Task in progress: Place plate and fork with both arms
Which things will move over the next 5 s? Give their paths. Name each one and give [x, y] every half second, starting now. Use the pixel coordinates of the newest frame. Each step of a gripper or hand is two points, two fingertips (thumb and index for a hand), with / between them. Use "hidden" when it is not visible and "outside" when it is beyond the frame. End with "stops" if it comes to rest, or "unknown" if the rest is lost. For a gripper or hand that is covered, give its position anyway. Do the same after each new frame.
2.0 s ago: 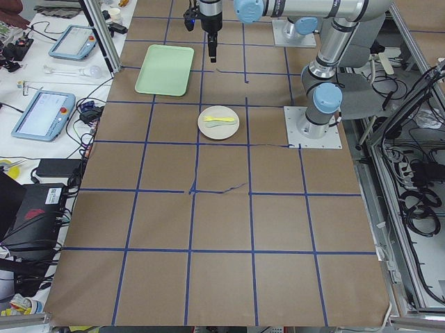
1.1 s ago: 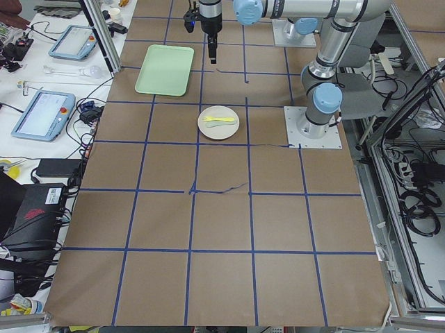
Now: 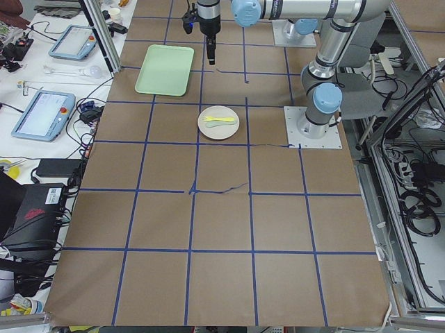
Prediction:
round white plate: [218, 123] [218, 123] [218, 123] [218, 123] [218, 123] [218, 123] [218, 123] [218, 123] [214, 120] [207, 115] [190, 107]
pale green spoon: [220, 124] [220, 124] [220, 124] [220, 124] [220, 124] [220, 124] [220, 124] [220, 124] [215, 121] [211, 118] hidden
person's hand: outside outside outside outside outside outside [56, 15]/[60, 18] [56, 15]/[60, 18] [60, 17]/[66, 20] [65, 19]/[71, 23] [66, 21]/[70, 24]
robot's left gripper: [212, 66]/[213, 52] [212, 66]/[212, 52] [211, 78]/[210, 64] [208, 113]/[207, 97] [216, 140]/[215, 123] [221, 144]/[220, 129] [223, 146]/[221, 132] [222, 143]/[221, 135] [220, 139]/[220, 137] [213, 132]/[213, 131] [202, 126]/[202, 125]

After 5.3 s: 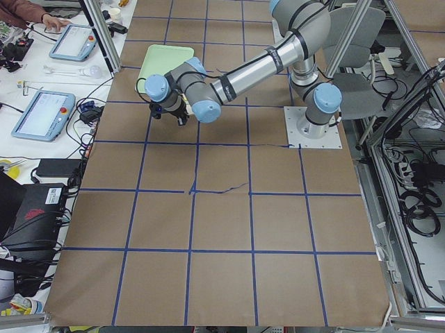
round white plate: [181, 102] hidden hidden hidden hidden hidden hidden hidden [170, 69] stops
person's hand: [67, 22]/[70, 25] [67, 22]/[71, 25] [68, 22]/[72, 26] [73, 17]/[77, 22] [81, 15]/[84, 21] [87, 23]/[91, 29] [83, 21]/[86, 27] [78, 17]/[80, 24] [72, 12]/[74, 20] [75, 16]/[80, 24] [74, 13]/[80, 25]
robot's left gripper: [185, 116]/[185, 115] [163, 92]/[163, 91] [159, 82]/[159, 81] [162, 82]/[162, 81] [167, 84]/[167, 84] [170, 84]/[170, 83] [169, 83]/[169, 71] [167, 82]/[167, 66] [174, 77]/[174, 61] [191, 63]/[190, 47] [203, 66]/[203, 51]
robot's right gripper: outside outside outside outside outside outside outside outside outside outside [192, 28]/[193, 17]

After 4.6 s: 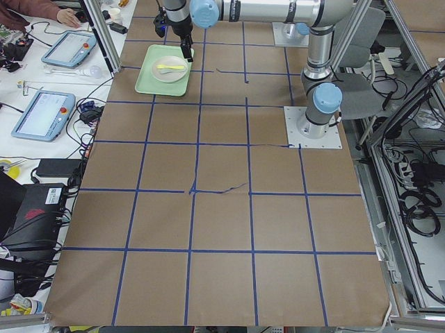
robot's left gripper: [192, 62]/[192, 46] [205, 67]/[204, 52] [204, 66]/[205, 53] [204, 67]/[204, 53] stops
robot's right gripper: outside [191, 31]/[191, 21] [183, 49]/[183, 39] [172, 57]/[172, 48] [169, 63]/[170, 54] [170, 64]/[170, 60] [171, 67]/[171, 63] [172, 68]/[172, 64] stops

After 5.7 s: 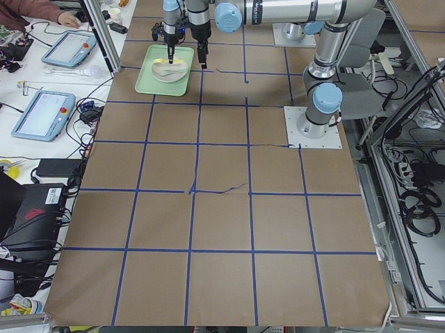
yellow plastic fork: [168, 61] [170, 58] [172, 56] stops
person's hand: [74, 18]/[80, 25] [74, 18]/[80, 25] [74, 18]/[80, 25] [74, 18]/[80, 25] [75, 17]/[80, 25] [75, 17]/[81, 24] [75, 12]/[80, 17] [75, 7]/[79, 10] [74, 8]/[79, 11] [76, 9]/[79, 15] [77, 11]/[80, 19]
robot's right gripper: [171, 64]/[171, 62] [173, 51]/[174, 49] [174, 53]/[175, 51] [173, 46]/[175, 40] [186, 14]/[188, 5] outside outside outside outside outside outside

